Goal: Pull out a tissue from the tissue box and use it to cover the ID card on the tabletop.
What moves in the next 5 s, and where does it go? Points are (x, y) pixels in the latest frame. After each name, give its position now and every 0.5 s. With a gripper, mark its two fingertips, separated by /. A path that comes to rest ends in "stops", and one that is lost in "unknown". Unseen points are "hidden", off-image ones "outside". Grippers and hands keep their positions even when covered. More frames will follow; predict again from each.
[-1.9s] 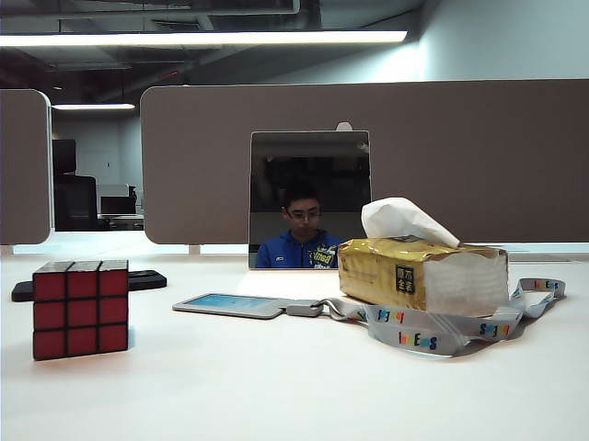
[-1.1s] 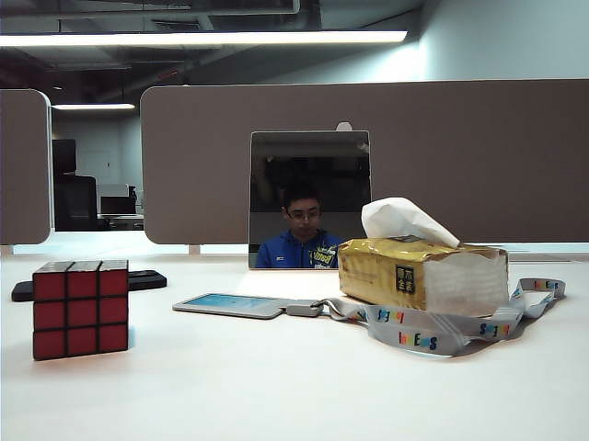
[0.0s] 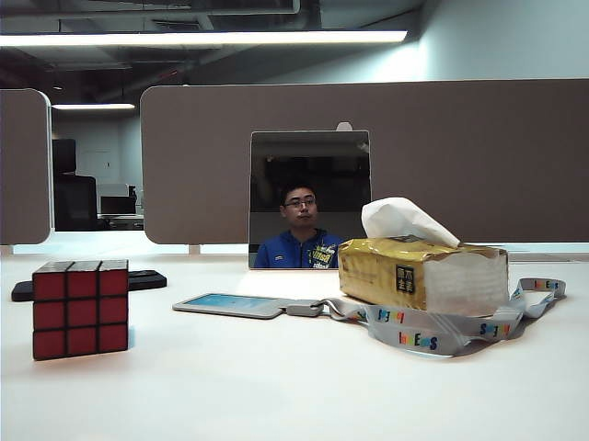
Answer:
white tissue: (405, 222) (405, 222) (405, 222) (405, 222) (405, 222) (405, 223) (405, 222) (410, 208) (350, 184) (279, 192) (255, 191)
robot's right gripper: outside outside outside (445, 111)/(466, 115) (418, 196)/(446, 196) (418, 244)/(448, 242) (426, 234)/(436, 233) (420, 197)/(421, 197) (382, 76)/(383, 76) (300, 141)/(301, 141) (279, 129)/(280, 129)

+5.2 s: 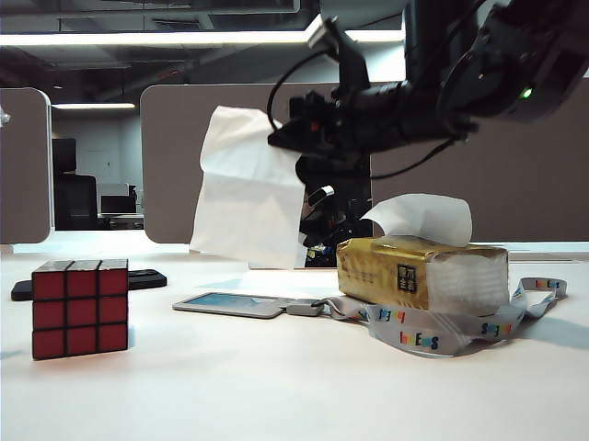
white tissue: (249, 189) (262, 229) (244, 249) (215, 281) (211, 309) (216, 273) (221, 265) (223, 270) (220, 303) (220, 308) (220, 308)
robot's right gripper: (273, 142)/(274, 142) (276, 192)/(277, 193) (249, 223)/(250, 223) (233, 269)/(234, 269) (229, 289)/(230, 290) (233, 268)/(234, 269) (237, 261)/(238, 261) (215, 247)/(258, 272) (208, 215)/(236, 234) (247, 106)/(248, 107) (328, 76)/(329, 76)

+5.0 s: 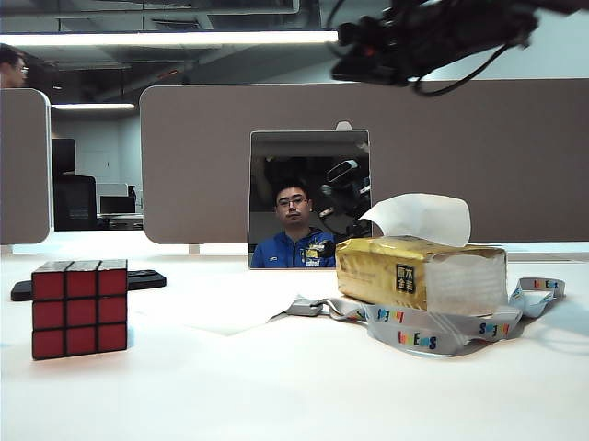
robot's right gripper: (335, 76)/(336, 76) outside outside outside outside outside outside outside stops

